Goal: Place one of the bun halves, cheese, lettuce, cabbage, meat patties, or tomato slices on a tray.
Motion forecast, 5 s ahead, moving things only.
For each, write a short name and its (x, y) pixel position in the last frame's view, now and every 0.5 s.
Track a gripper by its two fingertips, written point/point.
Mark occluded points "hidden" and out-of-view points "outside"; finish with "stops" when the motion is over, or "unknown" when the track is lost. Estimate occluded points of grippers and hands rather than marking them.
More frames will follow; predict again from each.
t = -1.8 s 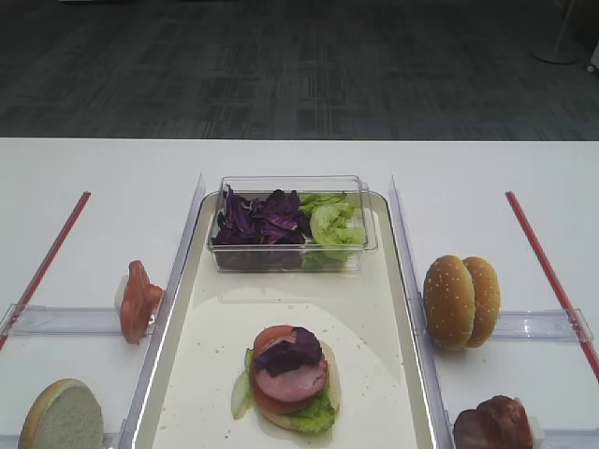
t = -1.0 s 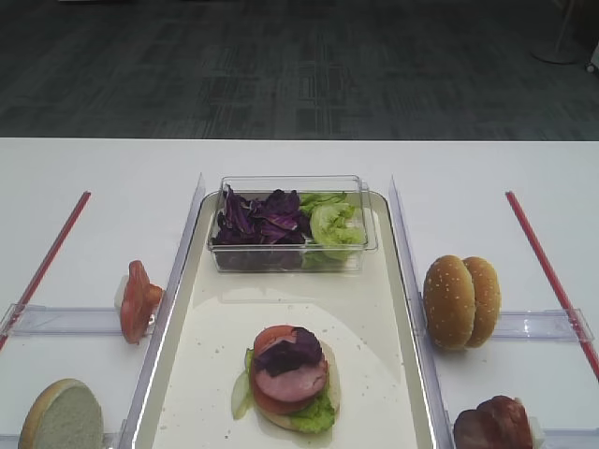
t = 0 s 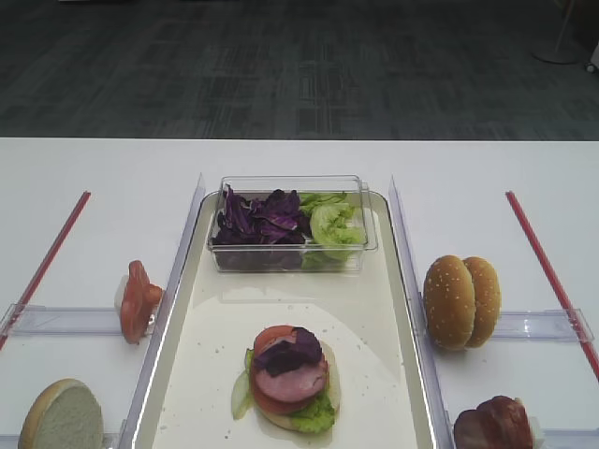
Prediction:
robot's right gripper: outside outside outside outside outside outside outside outside outside (581, 242)/outside (554, 233)/outside

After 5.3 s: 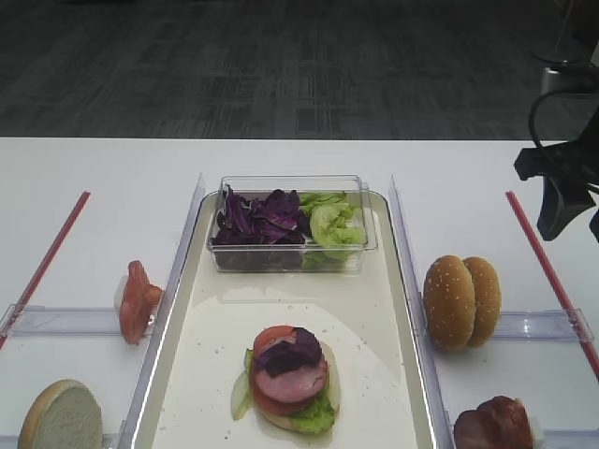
sesame top bun half: (449, 302) (449, 302) (449, 303) (449, 303) (449, 304) (449, 305) (449, 305) (449, 302) (448, 292) (445, 280) (446, 286)
robot's right gripper: (542, 238)/(587, 240) (498, 236)/(539, 238) (440, 244)/(477, 243) (432, 275)/(467, 273) (428, 289)/(456, 289) (433, 290)/(452, 290) (434, 291)/(450, 291) (434, 291)/(449, 291) (435, 280)/(450, 280) (429, 269)/(444, 270) (435, 266)/(450, 266)

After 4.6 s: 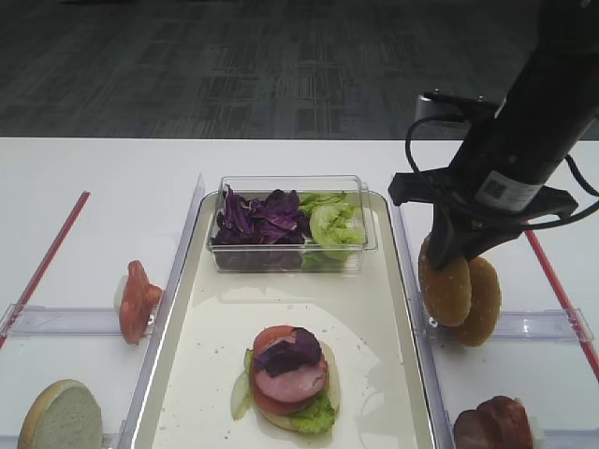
sesame top bun half: (445, 279) (447, 287) (437, 324) (416, 369) (380, 350) (351, 329) (327, 341) (303, 354) (283, 364) stops
robot's right gripper: (429, 265)/(444, 265) (434, 266)/(449, 266) (435, 305)/(450, 306) (407, 360)/(421, 363) (372, 333)/(385, 336) (346, 312)/(357, 317) (298, 316)/(306, 324) (293, 331)/(299, 339) (292, 343)/(299, 352) (307, 310)/(328, 339) (308, 309)/(330, 339)

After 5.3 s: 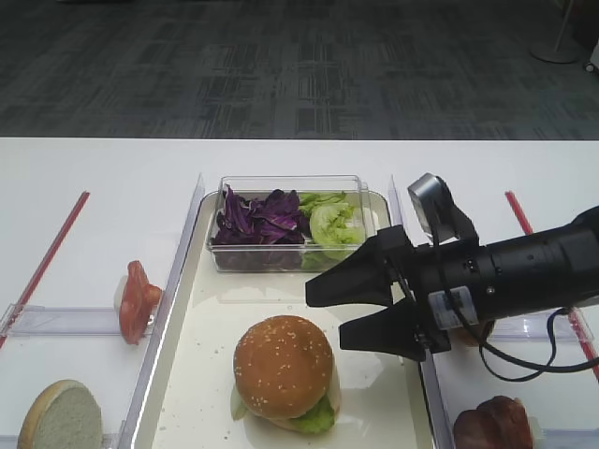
robot's right gripper: (308, 299)/(331, 333) (318, 290)/(349, 318) (353, 261)/(394, 280) (406, 208)/(454, 217) (471, 220)/(525, 217) (488, 221)/(543, 215) (558, 211)/outside (564, 210)/outside outside outside outside

